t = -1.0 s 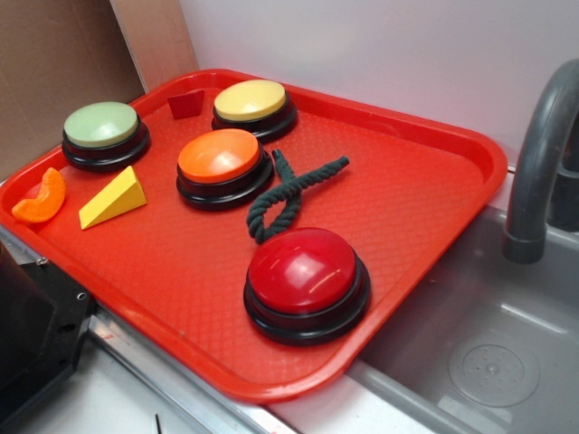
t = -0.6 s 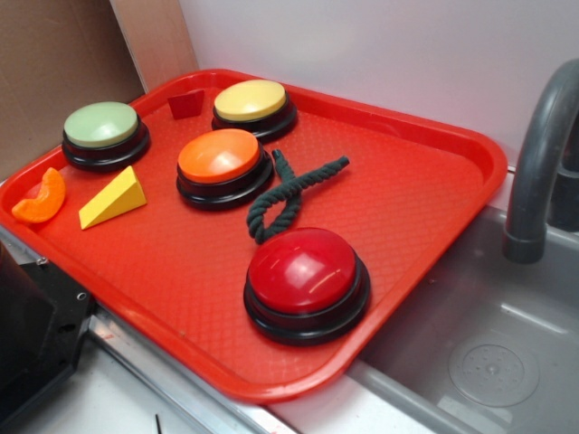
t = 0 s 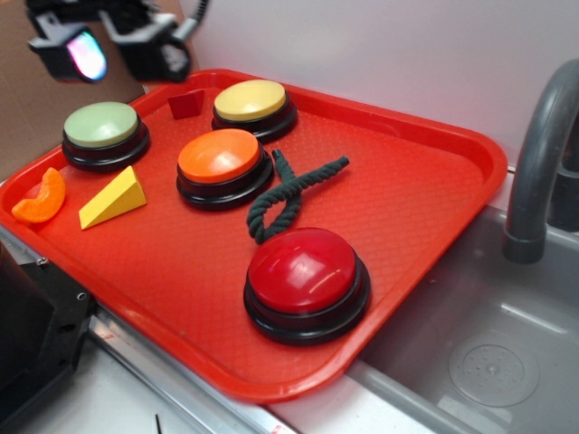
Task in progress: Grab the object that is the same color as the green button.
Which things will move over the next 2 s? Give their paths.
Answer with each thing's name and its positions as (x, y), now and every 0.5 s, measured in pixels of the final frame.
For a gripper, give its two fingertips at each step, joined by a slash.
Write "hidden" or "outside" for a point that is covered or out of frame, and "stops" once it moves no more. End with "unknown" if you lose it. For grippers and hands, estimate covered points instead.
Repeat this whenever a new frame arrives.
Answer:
dark green rope: (287, 194) (287, 194) (287, 194) (262, 173) (238, 152)
robot's right gripper: (102, 81)/(168, 81) (209, 152)/(282, 139) (244, 223)/(312, 220) (262, 239)/(306, 239) (216, 141)/(240, 144)

